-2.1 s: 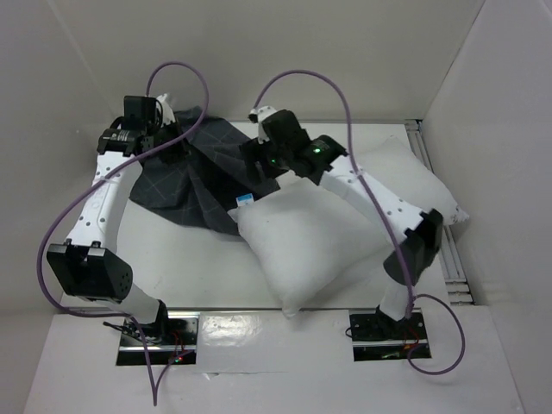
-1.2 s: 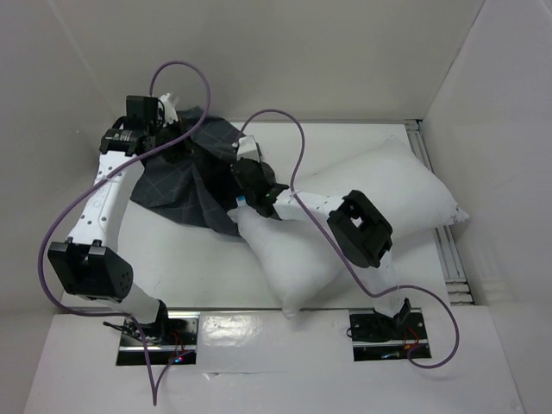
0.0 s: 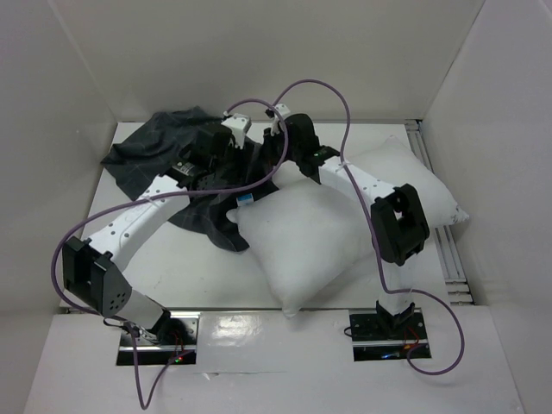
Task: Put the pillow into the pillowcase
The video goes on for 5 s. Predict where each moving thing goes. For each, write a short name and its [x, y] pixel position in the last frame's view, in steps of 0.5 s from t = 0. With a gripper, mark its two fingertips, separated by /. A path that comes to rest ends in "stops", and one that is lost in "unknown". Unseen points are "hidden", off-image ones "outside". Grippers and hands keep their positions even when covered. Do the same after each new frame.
white pillow: [338, 220] [338, 220] [338, 220] [338, 220] [338, 220] [352, 212] [361, 211] [351, 222] [346, 216] [346, 204] [341, 207]
dark checked pillowcase: [188, 173] [188, 173] [188, 173] [192, 175] [192, 179] [195, 180] [196, 181] [194, 180] [191, 179] [188, 177] [185, 175]
robot's left gripper: [231, 163]/[249, 169] [237, 161]/[255, 167] [258, 162]/[260, 162] [240, 154]/[240, 154] [241, 147]/[241, 147] [238, 146]/[238, 146] [237, 146]/[237, 146] [236, 142]/[236, 142] [235, 145]/[235, 145] [236, 150]/[236, 150] [241, 151]/[241, 151]
robot's right gripper: [259, 153]/[259, 153] [263, 152]/[263, 152] [265, 152]/[265, 152] [271, 162]/[295, 154] [260, 230]/[278, 211] [303, 202]/[303, 202] [322, 182]/[322, 182] [290, 225]/[290, 225] [276, 200]/[276, 200] [283, 172]/[283, 172] [267, 191]/[267, 191]

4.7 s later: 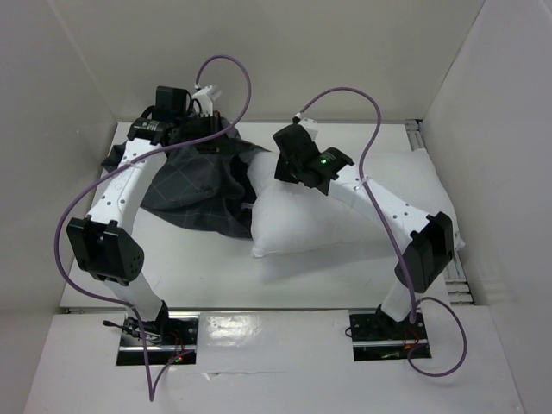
white pillow: [347, 202] [337, 212] [316, 209] [312, 215] [307, 203] [332, 191] [338, 192] [330, 191] [319, 184] [333, 178] [341, 177]
dark checked pillowcase: [187, 176] [184, 174] [175, 172] [173, 174] [171, 172] [182, 168] [186, 168] [184, 169] [179, 168] [192, 163] [194, 157]
robot's left gripper: [237, 151]/[237, 151] [241, 151]/[241, 151] [239, 155]/[239, 155] [231, 151]/[231, 151] [228, 156]/[228, 156] [225, 163]/[225, 163] [236, 161]/[236, 161] [243, 148]/[243, 148] [226, 153]/[226, 153] [219, 160]/[240, 159] [219, 202]/[233, 197]
robot's right gripper: [280, 172]/[280, 172] [263, 194]/[263, 194] [240, 191]/[240, 191] [241, 207]/[241, 207] [234, 184]/[234, 184] [267, 153]/[267, 153] [268, 152]/[268, 152] [254, 179]/[254, 179] [228, 171]/[228, 171] [269, 145]/[269, 145] [270, 143]/[270, 143]

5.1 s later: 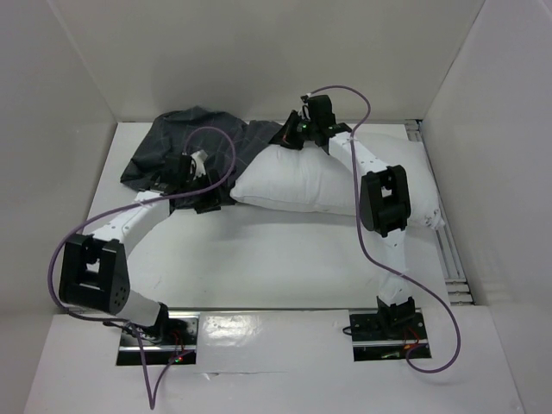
white pillow: [341, 177] [341, 177] [341, 177] [340, 176] [338, 176] [338, 176] [338, 176] [338, 176] [346, 167] [345, 161] [339, 164]
robot's left gripper: [220, 207]/[234, 201] [227, 192]/[237, 188] [235, 183]/[235, 183] [229, 184]/[229, 184] [229, 188]/[229, 188] [221, 193]/[235, 188] [230, 192]/[233, 190] [232, 186]/[232, 186] [229, 183]/[229, 183] [232, 183]/[232, 183] [234, 168]/[234, 168]
robot's right gripper: [270, 143]/[270, 143] [271, 142]/[271, 142] [271, 142]/[271, 142] [267, 135]/[285, 143] [263, 177]/[290, 167] [260, 201]/[285, 184] [261, 199]/[287, 183] [248, 211]/[265, 196] [265, 174]/[265, 174] [263, 147]/[263, 147] [259, 155]/[259, 155]

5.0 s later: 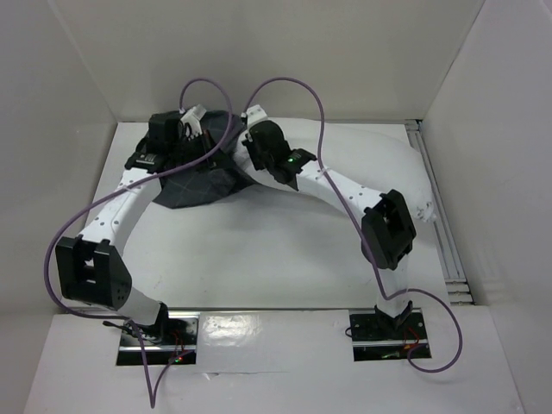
white pillow: [338, 164] [329, 172] [326, 179] [326, 179] [327, 179] [331, 179] [335, 179] [323, 180] [310, 181] [302, 197] [298, 195]
dark checked pillowcase: [191, 160] [187, 165] [191, 170] [188, 169] [189, 169] [192, 168] [194, 168] [201, 160] [208, 152] [191, 184] [188, 190]
robot's left gripper: [234, 163]/[234, 163] [232, 166]/[232, 166] [221, 157]/[232, 153] [222, 175]/[235, 170] [233, 164]/[233, 164] [260, 155]/[260, 155] [262, 158]/[262, 158] [264, 156]/[264, 156] [286, 122]/[286, 122] [263, 190]/[265, 189] [234, 146]/[251, 145]
robot's right gripper: [258, 153]/[258, 153] [247, 178]/[247, 178] [248, 206]/[248, 206] [248, 206]/[248, 206] [248, 203]/[248, 203] [248, 201]/[252, 200] [281, 179]/[313, 179] [324, 179]/[335, 180] [311, 137]/[311, 137] [284, 194]/[284, 194] [280, 198]/[280, 198]

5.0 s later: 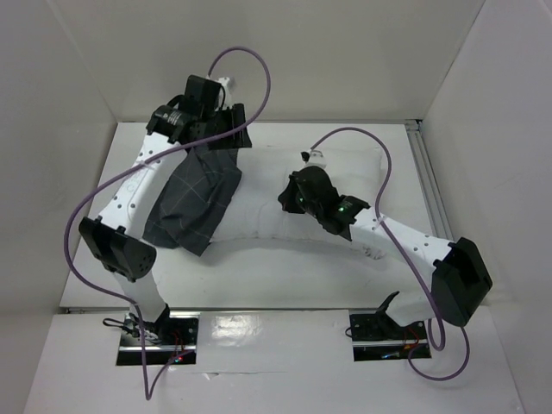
white pillow: [298, 195] [298, 195] [297, 196] [295, 200] [285, 195] [294, 202] [304, 183] [306, 186] stops
dark checked pillowcase: [188, 190] [183, 188] [182, 188] [186, 187] [213, 144] [222, 141] stops
robot's left gripper: [234, 146]/[251, 145] [230, 150]/[244, 149] [243, 146]/[243, 146] [261, 146]/[261, 146] [295, 151]/[295, 151] [295, 150]/[319, 153] [210, 105]/[241, 106] [180, 218]/[203, 209] [188, 197]/[206, 189] [194, 178]/[202, 174] [198, 173]/[198, 173]
robot's right gripper: [280, 198]/[280, 198] [284, 200]/[284, 200] [309, 174]/[341, 179] [347, 188]/[356, 193] [321, 187]/[321, 187] [336, 193]/[354, 202] [336, 129]/[369, 138] [252, 183]/[281, 171] [251, 178]/[279, 166] [258, 180]/[287, 168] [262, 192]/[289, 180]

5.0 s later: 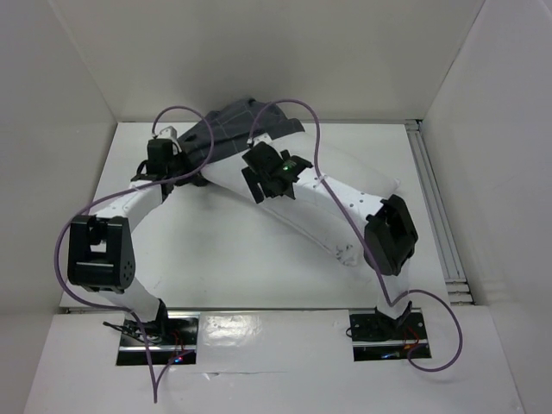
white pillow: [306, 190] [303, 147] [298, 162] [297, 134] [293, 167] [289, 197] [289, 197] [286, 198] [274, 196] [274, 204] [274, 211]
dark checked pillowcase: [223, 141] [208, 135] [194, 165] [188, 132] [190, 160] [191, 185] [186, 179] [183, 177] [184, 169] [182, 172] [181, 175]
robot's left gripper: [198, 172]/[198, 172] [241, 133]/[241, 133] [243, 167]/[243, 167] [248, 92]/[248, 92] [232, 208]/[236, 206] [200, 184]/[223, 181] [212, 198]/[237, 199] [218, 193]/[220, 193] [242, 184]/[242, 184] [274, 141]/[274, 141] [261, 179]/[282, 183]
robot's right gripper: [263, 192]/[289, 181] [297, 117]/[297, 117] [266, 184]/[266, 184] [284, 102]/[284, 102] [258, 204]/[258, 204] [268, 171]/[299, 172] [347, 189]/[371, 204] [327, 200]/[348, 212] [318, 202]/[318, 202] [319, 142]/[319, 142] [308, 214]/[328, 219]

